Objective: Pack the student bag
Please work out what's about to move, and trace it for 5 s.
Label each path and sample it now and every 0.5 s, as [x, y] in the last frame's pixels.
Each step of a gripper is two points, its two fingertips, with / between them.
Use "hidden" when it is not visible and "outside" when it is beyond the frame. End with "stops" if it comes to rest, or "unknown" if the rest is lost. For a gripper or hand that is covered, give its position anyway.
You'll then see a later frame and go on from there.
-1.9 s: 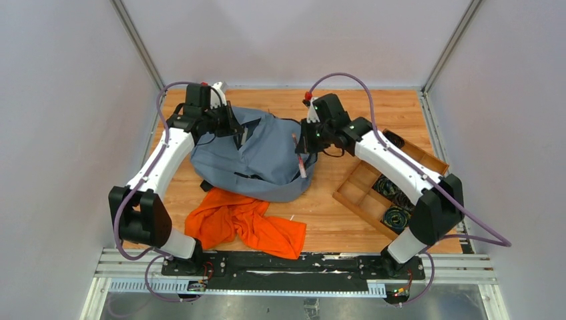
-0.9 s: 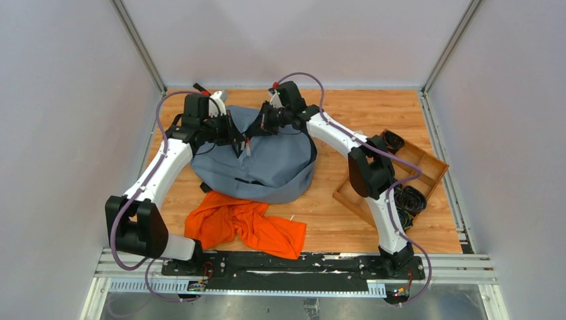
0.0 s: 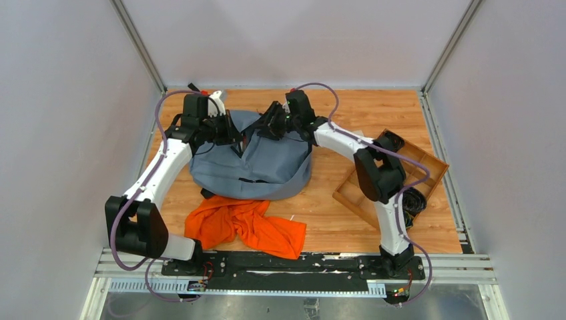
orange pen: hidden hidden [329, 136] [329, 136] [329, 141] [291, 151] [256, 153] [247, 149] hidden hidden hidden
robot's right gripper: [251, 127]/[257, 133] [305, 122]/[317, 126] [327, 126]/[339, 129] [326, 130]/[336, 132] [330, 136]/[330, 136] [291, 133]/[291, 133] [254, 153]/[254, 153] [245, 139]/[245, 139] [239, 126]/[241, 128] [254, 136]/[259, 138] [328, 141]/[340, 145]

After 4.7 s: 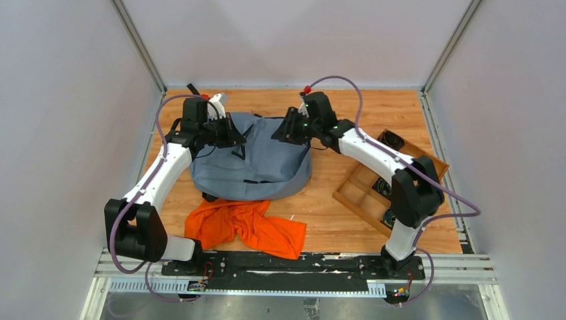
beige wallet: hidden [351, 141] [351, 141] [350, 141] [337, 145] [333, 147] [330, 154] [326, 158] stops
robot's right gripper: [274, 137]/[280, 139] [335, 144]/[348, 148] [344, 135]/[359, 139] [344, 140]/[354, 142] [329, 152]/[341, 150] [330, 129]/[349, 129] [320, 138]/[338, 141] [320, 160]/[340, 159] [321, 168]/[338, 165] [322, 164]/[338, 166] [332, 165]/[337, 166]

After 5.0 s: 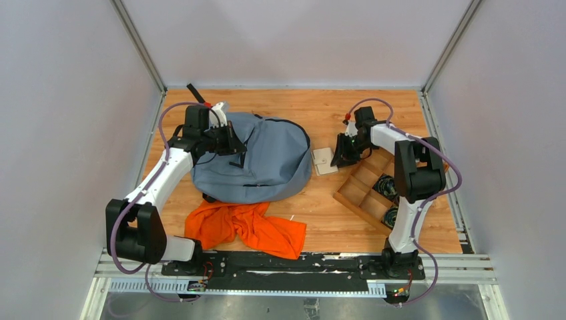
beige wallet: [325, 161] [328, 159] [298, 149] [268, 141] [258, 143] [255, 143] [257, 152] [253, 141] hidden hidden hidden
robot's left gripper: [247, 149]/[247, 149] [246, 149]/[247, 149] [246, 148]/[246, 148] [245, 144]/[245, 144] [244, 144]/[244, 144] [243, 144]/[243, 144] [244, 145]/[244, 145] [245, 143]/[245, 143] [246, 142]/[246, 142] [238, 141]/[246, 140] [227, 132]/[239, 131]
robot's right gripper: [332, 165]/[336, 166] [337, 162]/[337, 162] [338, 138]/[338, 138] [278, 145]/[278, 145] [267, 147]/[267, 147] [264, 147]/[264, 147] [267, 159]/[267, 159] [258, 140]/[258, 140] [245, 142]/[245, 142] [244, 144]/[252, 147] [263, 140]/[272, 142]

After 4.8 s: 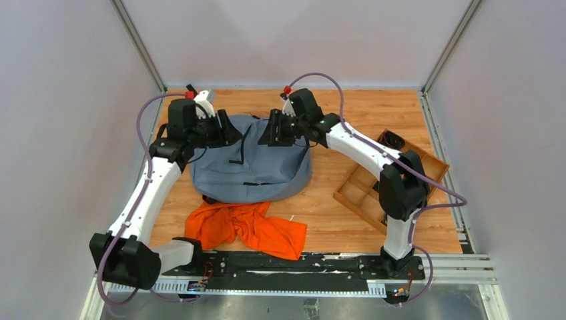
robot's left gripper: [231, 136]/[242, 135] [226, 135]/[238, 135] [226, 136]/[237, 137] [228, 137]/[239, 138] [229, 139]/[240, 140] [235, 142]/[244, 143] [231, 155]/[240, 154] [230, 160]/[237, 158] [221, 162]/[231, 160] [226, 163]/[234, 161] [229, 162]/[238, 160]
robot's right gripper: [259, 143]/[267, 145] [263, 139]/[274, 140] [248, 137]/[261, 137] [246, 138]/[260, 137] [245, 137]/[253, 136] [264, 138]/[264, 138] [266, 143]/[272, 142] [243, 124]/[249, 123] [240, 134]/[245, 133] [246, 129]/[250, 128] [247, 144]/[248, 144]

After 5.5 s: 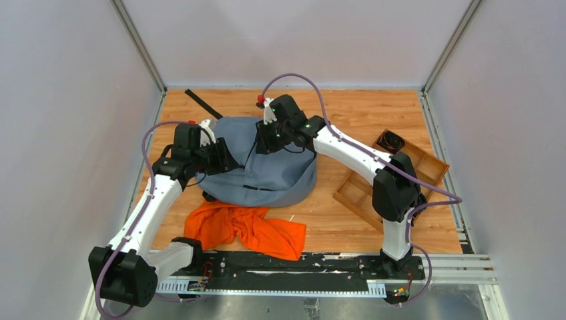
robot's left gripper: [229, 167]/[239, 165] [231, 173]/[238, 165] [238, 169]/[242, 161] [240, 168]/[242, 161] [240, 168]/[243, 162] [242, 164]/[242, 164] [242, 163]/[242, 163] [242, 163]/[247, 157] [244, 161]/[249, 157] stops
robot's right gripper: [256, 152]/[260, 150] [265, 163]/[269, 161] [263, 168]/[269, 166] [253, 172]/[261, 168] [251, 173]/[258, 169] [250, 174]/[254, 171] [252, 174]/[252, 174] stops

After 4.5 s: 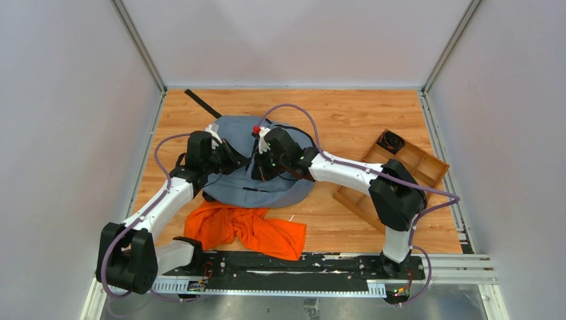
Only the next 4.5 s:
robot's left gripper: [249, 161]/[250, 161] [248, 159]/[248, 159] [252, 148]/[252, 148] [257, 132]/[257, 132] [266, 116]/[266, 116] [260, 94]/[260, 94] [247, 98]/[251, 96] [250, 154]/[266, 156] [274, 167]/[292, 173] [288, 168]/[288, 168]
robot's right gripper: [253, 177]/[253, 177] [253, 178]/[253, 178] [254, 178]/[254, 178] [255, 179]/[255, 179] [257, 181]/[257, 181] [259, 185]/[259, 185] [257, 180]/[264, 176] [302, 168]/[318, 167] [312, 173]/[323, 177] [314, 177]/[319, 179]

